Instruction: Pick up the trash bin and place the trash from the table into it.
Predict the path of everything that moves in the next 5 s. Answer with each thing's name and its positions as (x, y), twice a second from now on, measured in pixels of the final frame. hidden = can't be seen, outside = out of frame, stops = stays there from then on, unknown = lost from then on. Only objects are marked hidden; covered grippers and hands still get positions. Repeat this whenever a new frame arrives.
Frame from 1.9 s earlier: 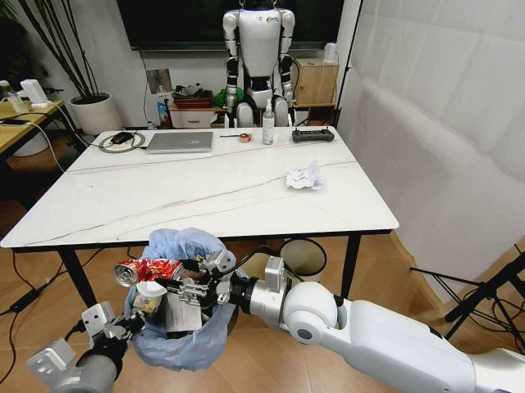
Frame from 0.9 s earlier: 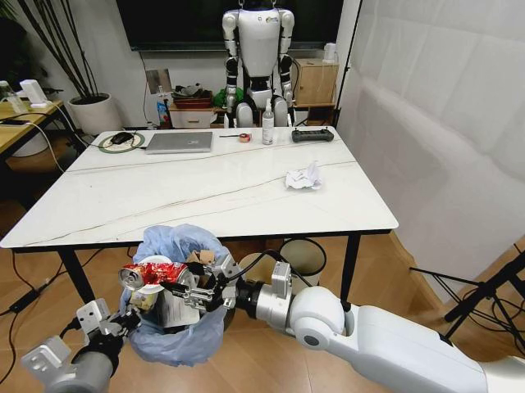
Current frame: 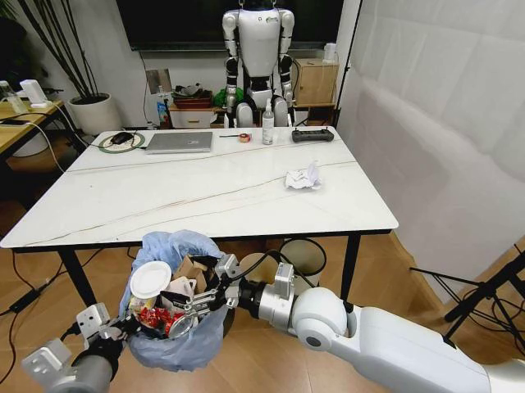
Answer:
crumpled white paper: (304, 178) (304, 178) (304, 178) (304, 178) (304, 178) (304, 178) (303, 178) (302, 179) (270, 176) (217, 171) (154, 210)
robot's right gripper: (186, 277) (188, 273) (240, 180) (298, 162) (308, 163) (318, 172) (317, 177) (314, 178) (312, 176) (283, 153) (185, 206)

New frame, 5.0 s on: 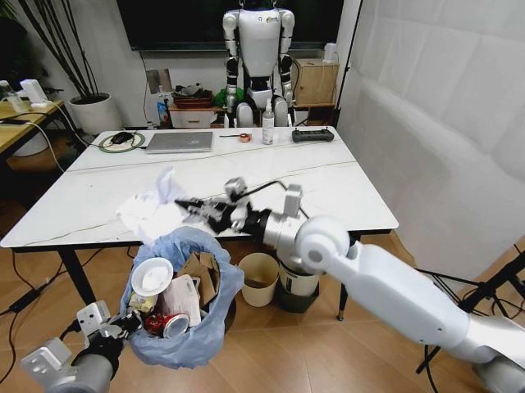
trash bin with blue liner: (181, 300) (178, 303) (172, 305) (171, 302) (170, 302) (172, 302) (176, 301) (181, 296) stops
crumpled white paper: (154, 210) (138, 249) (140, 260) (150, 264) (150, 264) (152, 264) (153, 267) (158, 265) (160, 259) (161, 260) (160, 266)
robot's left gripper: (134, 304) (132, 306) (125, 310) (124, 307) (123, 306) (124, 307) (129, 307) (135, 298) (136, 292) (137, 292) (136, 299)
robot's right gripper: (185, 206) (164, 244) (166, 249) (174, 252) (182, 248) (195, 248) (293, 203) (377, 231) (418, 241) (422, 258) (421, 258)

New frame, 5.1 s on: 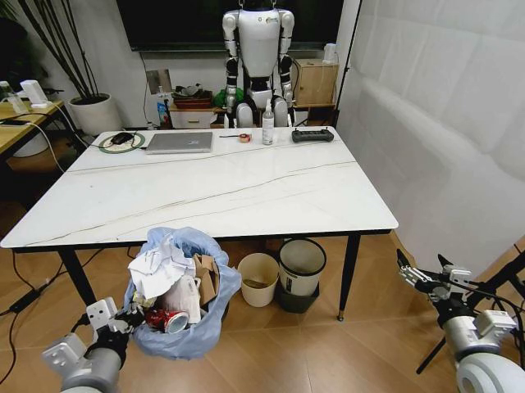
trash bin with blue liner: (181, 294) (185, 290) (186, 290) (184, 292) (184, 298) (182, 305) (179, 319) (176, 335) (175, 343) stops
crushed red soda can: (167, 320) (171, 317) (171, 316) (169, 318) (170, 324) (168, 330) (165, 343) (163, 357) (161, 365) stops
crumpled white paper: (160, 267) (162, 264) (163, 264) (162, 266) (162, 273) (160, 280) (159, 295) (158, 312) (158, 320) stops
robot's left gripper: (136, 298) (140, 295) (140, 294) (139, 295) (140, 305) (139, 310) (138, 324) (137, 339) (135, 347) stops

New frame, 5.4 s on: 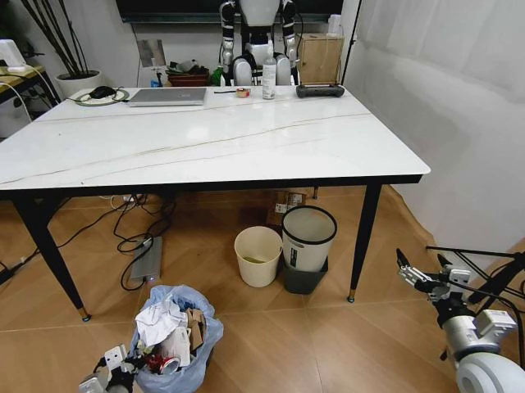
robot's left gripper: (138, 346) (138, 345) (138, 343) (140, 342) (139, 342) (142, 340) (142, 342) (141, 343) (137, 353) (132, 359) (113, 323)

